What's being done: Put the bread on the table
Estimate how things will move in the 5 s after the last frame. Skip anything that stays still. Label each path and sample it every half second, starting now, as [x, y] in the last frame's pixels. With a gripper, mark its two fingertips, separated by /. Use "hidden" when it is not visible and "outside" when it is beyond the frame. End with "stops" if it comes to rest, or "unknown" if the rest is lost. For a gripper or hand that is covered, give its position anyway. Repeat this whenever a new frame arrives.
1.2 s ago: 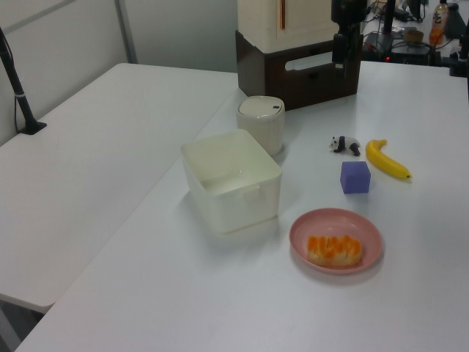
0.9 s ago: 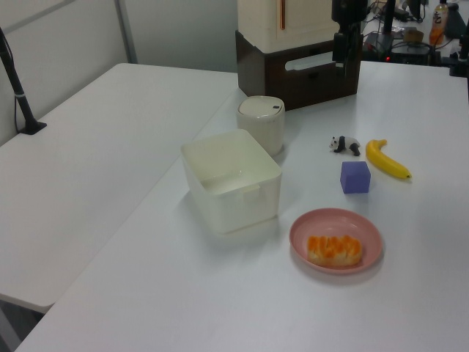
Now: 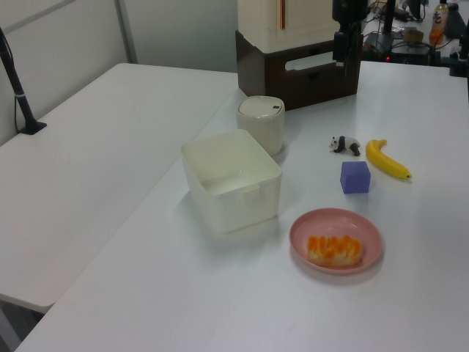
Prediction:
bread roll with orange top: [335, 251] [335, 251] [335, 251] [335, 251] [335, 251] [335, 251] [335, 251] [335, 251] [335, 249] [331, 205] [326, 153]
gripper: [351, 60]/[341, 75] [343, 71]/[337, 88] [339, 99]/[342, 118] [340, 149]/[350, 172] [333, 197]/[343, 223] [330, 218]/[340, 244] [330, 229]/[336, 256] [328, 235]/[333, 261] [330, 245]/[332, 257] [338, 212]/[341, 223] [324, 153]/[324, 161]

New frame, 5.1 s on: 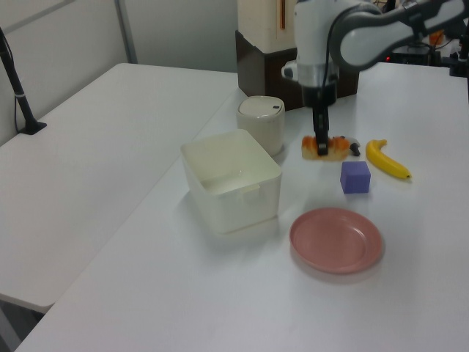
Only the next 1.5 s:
bread roll with orange top: [325, 148] [311, 145] [305, 158] [312, 164]
gripper: [323, 148]/[323, 156] [313, 137]/[312, 148] [309, 120]/[306, 136] [331, 82]/[324, 98]

